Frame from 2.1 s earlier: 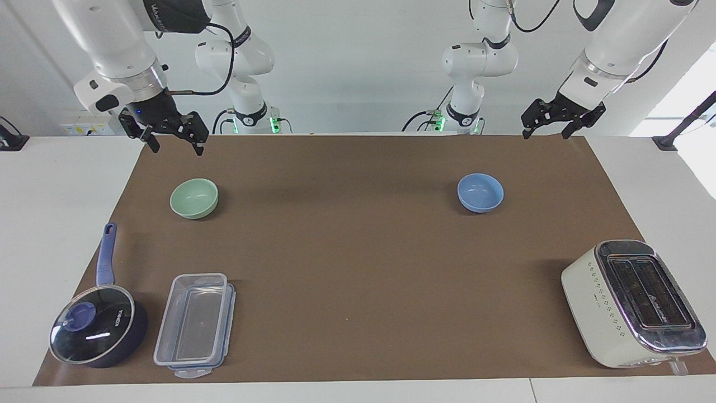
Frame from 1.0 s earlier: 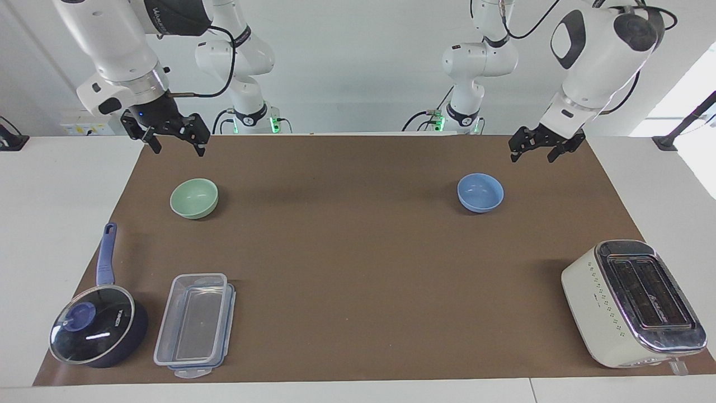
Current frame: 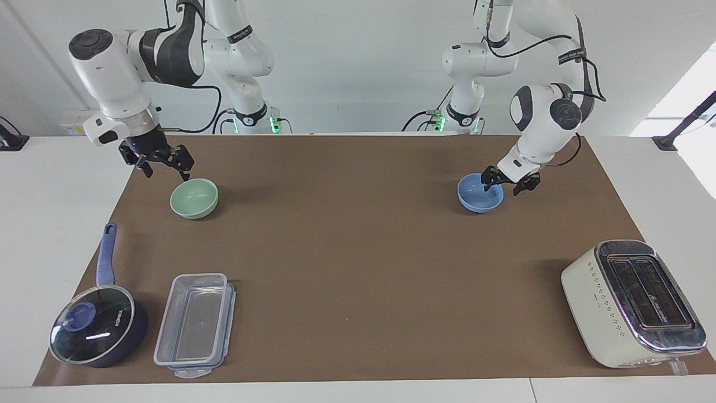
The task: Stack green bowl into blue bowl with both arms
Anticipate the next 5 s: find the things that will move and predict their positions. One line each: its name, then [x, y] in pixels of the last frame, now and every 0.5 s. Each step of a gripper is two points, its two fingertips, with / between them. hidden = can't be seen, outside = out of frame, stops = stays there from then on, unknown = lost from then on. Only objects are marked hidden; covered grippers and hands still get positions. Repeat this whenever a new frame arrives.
green bowl: [194, 198] [194, 198] [194, 198] [194, 198] [194, 199] [202, 200] [229, 196] [295, 188] [342, 185] [355, 189] [354, 188]
blue bowl: [480, 193] [480, 193] [479, 194] [445, 196] [374, 195] [354, 197] stops
robot's left gripper: [486, 190]/[514, 194] [487, 193]/[508, 197] [497, 198]/[499, 198] [488, 198]/[489, 199] [383, 191]/[384, 191] [374, 195]/[375, 195] [367, 196]/[384, 195] [438, 196]/[469, 193] [510, 165]/[543, 166] [520, 146]/[556, 147] [523, 147]/[559, 148]
robot's right gripper: [151, 175]/[185, 179] [157, 192]/[188, 195] [156, 198]/[185, 200] [163, 198]/[187, 200] [175, 201]/[178, 201] [169, 201]/[171, 201] [200, 197]/[202, 197] [272, 188]/[274, 188] [321, 191]/[323, 191] [332, 192]/[334, 192] [331, 192]/[333, 192]

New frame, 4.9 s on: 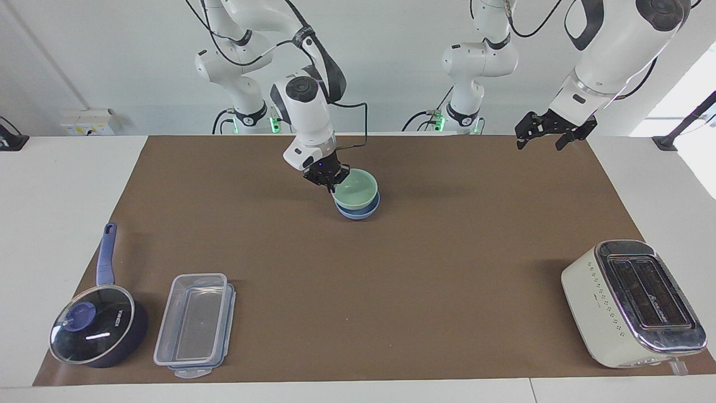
robot's right gripper: [331, 192]/[333, 192] [332, 193]/[334, 193] [335, 192]/[336, 192] [334, 192]/[335, 192] [335, 192]/[336, 192] [332, 192]/[340, 192] [293, 183]/[323, 181] [228, 178]/[260, 180] [188, 178]/[223, 183] [166, 172]/[204, 177] [166, 160]/[205, 165]

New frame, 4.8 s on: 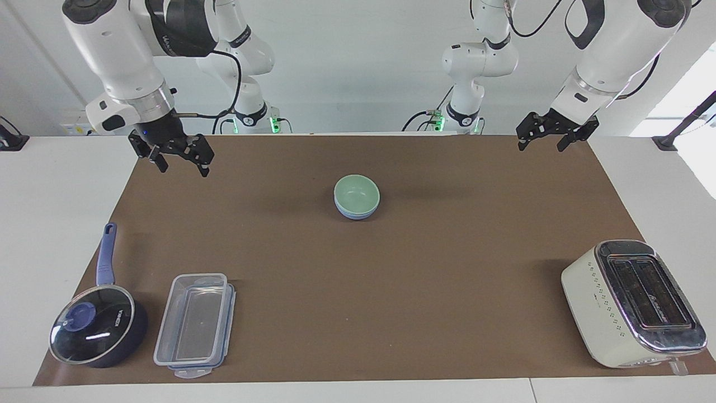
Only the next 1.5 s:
robot's right gripper: [165, 162]/[204, 167] [167, 155]/[206, 160] [166, 148]/[205, 152] [164, 148]/[204, 152]

